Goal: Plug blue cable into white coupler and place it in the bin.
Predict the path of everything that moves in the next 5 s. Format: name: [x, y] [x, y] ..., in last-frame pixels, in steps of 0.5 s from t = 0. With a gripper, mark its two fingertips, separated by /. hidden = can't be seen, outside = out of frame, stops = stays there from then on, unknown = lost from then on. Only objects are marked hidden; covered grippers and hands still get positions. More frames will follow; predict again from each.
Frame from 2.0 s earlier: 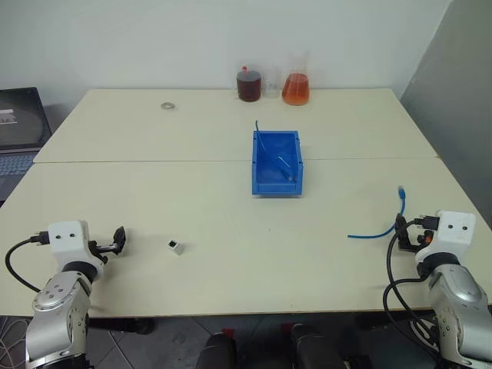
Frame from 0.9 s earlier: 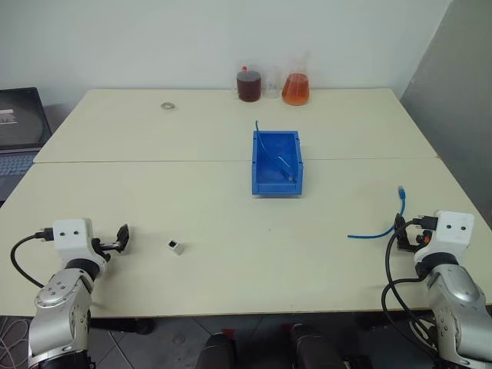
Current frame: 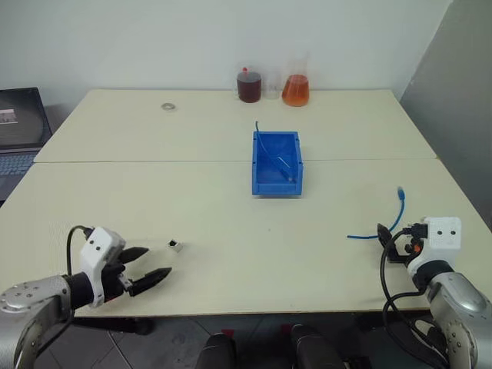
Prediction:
blue ethernet cable: [389, 228] [389, 228] [389, 228] [389, 228] [396, 228] [355, 235] [315, 245] [307, 251] stops
left gripper: [149, 249]/[172, 268] [189, 160]/[207, 190] [267, 181]/[272, 218] [271, 187]/[274, 224] [268, 190]/[273, 228] [214, 218]/[237, 245] [196, 261]/[227, 279] [198, 254]/[230, 274] [215, 248]/[236, 273] [236, 241]/[243, 272] [255, 235]/[252, 271]
right gripper: [378, 224]/[419, 224] [390, 196]/[425, 190] [377, 208]/[408, 205] [389, 209]/[411, 209] [388, 211]/[394, 210] [328, 219]/[329, 216] [287, 239]/[287, 235] [279, 248]/[279, 239] [285, 249]/[289, 231] [292, 245]/[301, 221] [300, 242]/[313, 213]

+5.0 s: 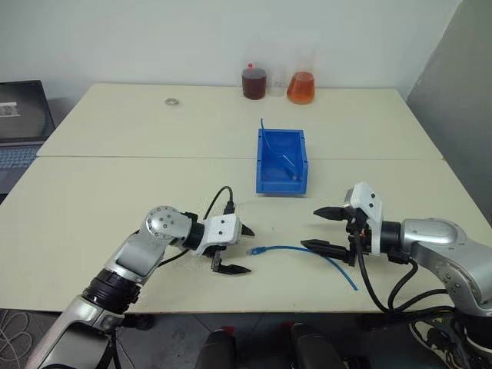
blue ethernet cable: [307, 251] [307, 251] [315, 270] [309, 191] [335, 63] [358, 97] [366, 105] [371, 106] [369, 107] [367, 108] [364, 114]
left gripper: [255, 235]/[252, 271] [254, 246]/[252, 266] [257, 252]/[257, 259] [254, 204]/[256, 211] [270, 143]/[273, 145] [278, 165]/[281, 168] [282, 184]/[285, 186] [284, 188]/[287, 191] [275, 185]/[281, 194] [218, 186]/[236, 205] [155, 211]/[183, 231]
right gripper: [300, 242]/[313, 213] [300, 241]/[314, 212] [300, 241]/[313, 211] [292, 219]/[306, 191] [283, 173]/[294, 165] [291, 162]/[296, 156] [285, 174]/[287, 167] [284, 179]/[285, 175] [284, 181]/[286, 178] stops

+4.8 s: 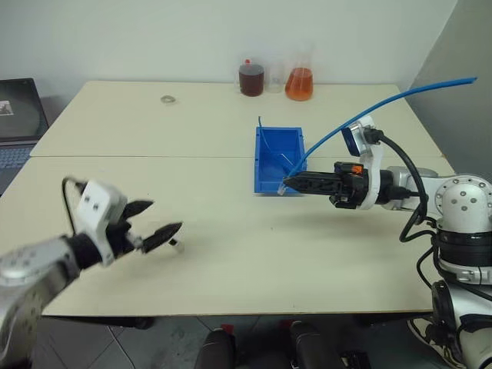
blue ethernet cable: [366, 113] [362, 115] [361, 117] [366, 119] [368, 122] [369, 121] [346, 139] [317, 177] [305, 207] [297, 213] [296, 228]
white coupler: [178, 245] [178, 245] [178, 245] [177, 244] [173, 238] [203, 231] [245, 232] [259, 237] [259, 240] stops
left gripper: [154, 202]/[183, 222] [157, 225]/[184, 243] [165, 236]/[190, 253] [172, 235]/[193, 248] [170, 238]/[181, 242] [203, 232]/[211, 239] [246, 230]/[250, 240] [259, 233]/[262, 245] [258, 235]/[262, 248] stops
right gripper: [283, 181]/[284, 178] [280, 183]/[282, 180] [281, 185]/[282, 182] [285, 186]/[286, 183] [288, 188]/[289, 184] [288, 187]/[289, 184] [279, 195]/[281, 192] [263, 215]/[265, 210] [259, 234]/[260, 228] [255, 238]/[256, 231] [254, 239]/[255, 233]

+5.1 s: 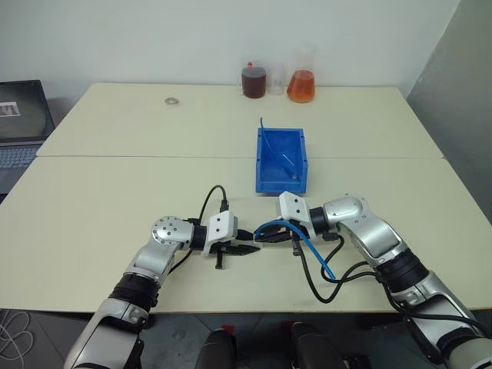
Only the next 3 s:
blue ethernet cable: [297, 231] [296, 227] [294, 233] [294, 230] [294, 191] [294, 152] [297, 116]
white coupler: [258, 241] [258, 241] [257, 243] [257, 244] [264, 213] [271, 183] [274, 158]
left gripper: [257, 237]/[261, 249] [257, 238]/[261, 250] [256, 240]/[259, 251] [255, 234]/[256, 258] [244, 216]/[253, 239] [233, 198]/[249, 220] [224, 182]/[247, 204]
right gripper: [254, 240]/[255, 234] [254, 241]/[255, 234] [253, 243]/[254, 237] [253, 242]/[254, 236] [261, 209]/[263, 203] [270, 175]/[271, 171] [274, 148]/[276, 144]

